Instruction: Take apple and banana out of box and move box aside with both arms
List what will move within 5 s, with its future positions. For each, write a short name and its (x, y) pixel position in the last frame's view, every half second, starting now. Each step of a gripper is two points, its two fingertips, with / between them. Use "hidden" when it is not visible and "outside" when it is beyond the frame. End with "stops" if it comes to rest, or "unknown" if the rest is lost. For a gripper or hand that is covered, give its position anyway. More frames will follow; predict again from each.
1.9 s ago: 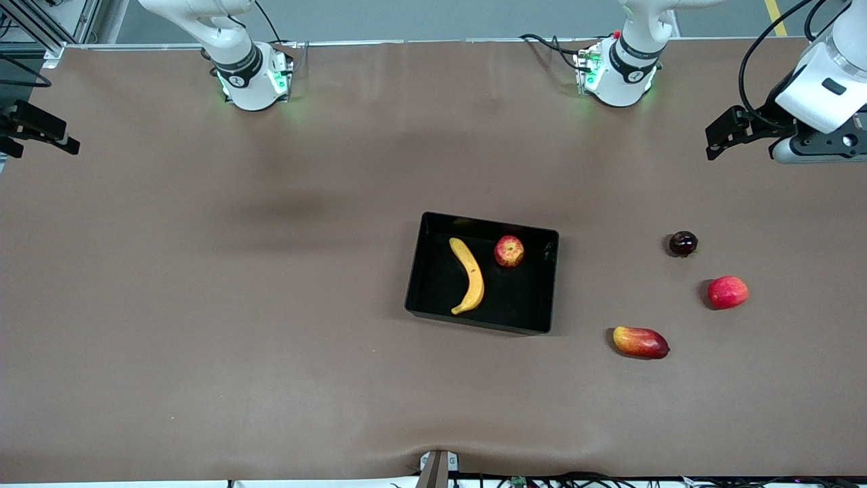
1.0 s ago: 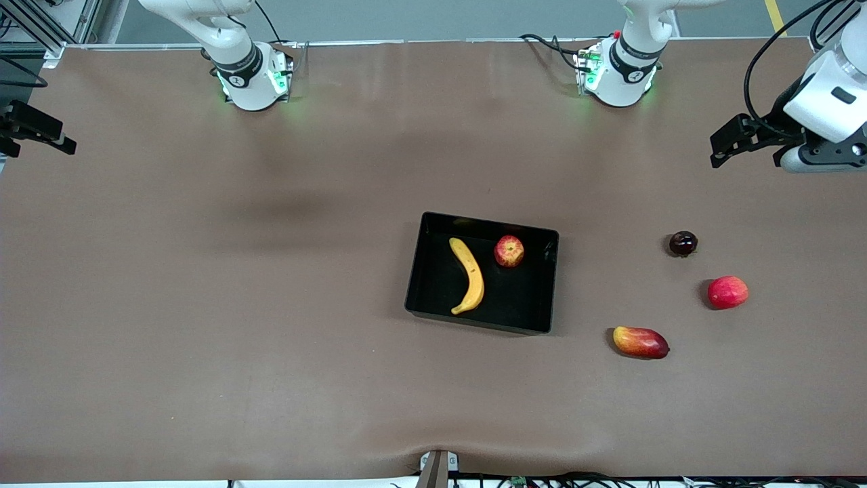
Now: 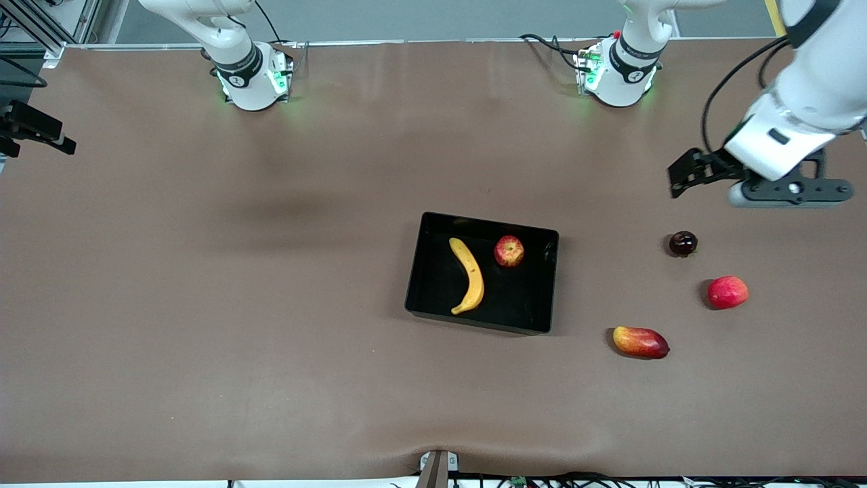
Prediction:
red-yellow apple: (509, 251) (509, 251) (509, 251) hidden hidden (511, 256) (512, 262) hidden (698, 313) (714, 324) (710, 327)
robot's left gripper: (675, 194)/(730, 195) (590, 227)/(641, 226) (503, 247)/(547, 245) (479, 255)/(517, 253) (486, 257)/(522, 255) (489, 251)/(518, 250) (493, 262)/(520, 261) (536, 278)/(567, 272) (663, 314)/(696, 307) (704, 328)/(732, 320) (687, 329)/(711, 323)
robot's right gripper: (21, 152)/(73, 150) (19, 152)/(71, 150) (11, 154)/(64, 150) (14, 162)/(68, 154) (15, 164)/(68, 155) (18, 173)/(69, 166) (32, 183)/(80, 177) (51, 204)/(99, 195) (99, 231)/(141, 221) (114, 252)/(156, 242) (114, 274)/(158, 259)

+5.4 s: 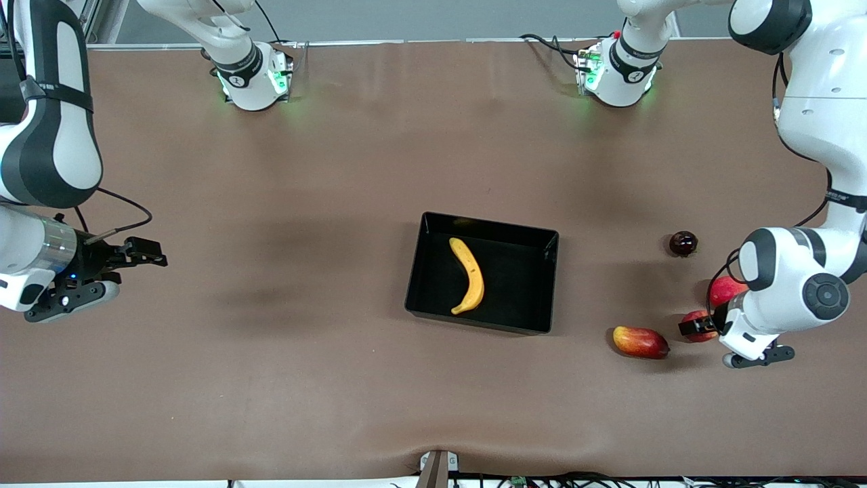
yellow banana: (469, 277) (469, 277) (469, 277) (469, 277) (469, 277) (469, 277) (469, 277) (466, 278) (480, 279) (533, 279) (585, 278)
robot's left gripper: (685, 331)/(720, 324) (700, 321)/(745, 316) (664, 290)/(712, 285) (538, 272)/(582, 274) (477, 275)/(516, 280) (464, 278)/(502, 279) (456, 287)/(491, 286) (455, 286)/(485, 285) (462, 291)/(476, 291) (487, 300)/(503, 299) (566, 300)/(584, 299)
robot's right gripper: (120, 278)/(163, 262) (161, 257)/(202, 251) (182, 250)/(223, 246) (205, 254)/(246, 249) (231, 250)/(268, 247) (248, 253)/(283, 249) (281, 250)/(312, 250) (298, 251)/(329, 251) (327, 247)/(356, 249) (344, 250)/(372, 253) (375, 267)/(405, 268)

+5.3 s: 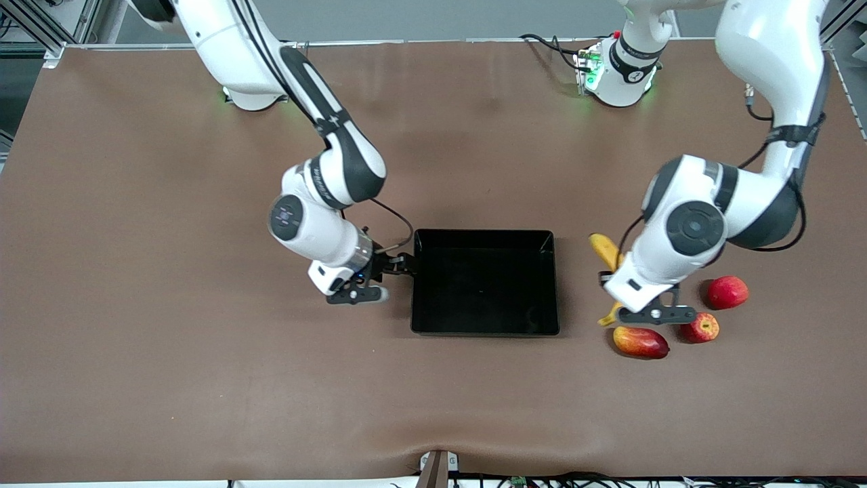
yellow banana: (614, 278) (640, 269) (648, 267) (650, 269) stops
black box: (485, 282) (485, 282) (474, 287) (454, 296) (387, 286) (302, 269) (238, 256) (211, 250) (199, 245) stops
robot's left gripper: (615, 291)/(632, 291) (649, 279)/(665, 278) (648, 273)/(663, 271) (653, 276)/(668, 273) (651, 285)/(677, 279) (671, 285)/(715, 276) (706, 262)/(758, 248) (725, 198)/(786, 185) (733, 188)/(795, 181) (730, 187)/(789, 183) (740, 184)/(799, 178)
robot's right gripper: (382, 278)/(416, 275) (397, 274)/(432, 272) (417, 272)/(433, 272) (397, 273)/(399, 273) (316, 270)/(319, 270) (228, 261)/(230, 261) (169, 253)/(171, 252) (133, 242)/(135, 242) (137, 238)/(142, 237) (105, 266)/(135, 253) outside/(50, 281)

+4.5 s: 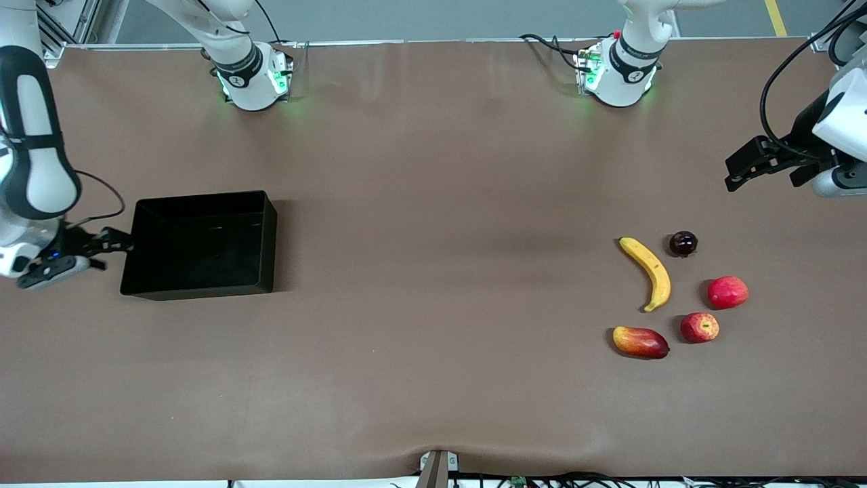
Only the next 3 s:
robot's left gripper: (730, 187)/(789, 183) (740, 184)/(799, 179) (734, 179)/(793, 175) (721, 173)/(779, 169) (716, 182)/(774, 179) (712, 184)/(770, 182) (718, 175)/(777, 172)
robot's right gripper: (107, 265)/(136, 252) (4, 306)/(53, 280) outside/(57, 293) (28, 207)/(81, 208) (14, 145)/(70, 148) (19, 138)/(73, 140) outside/(40, 137)

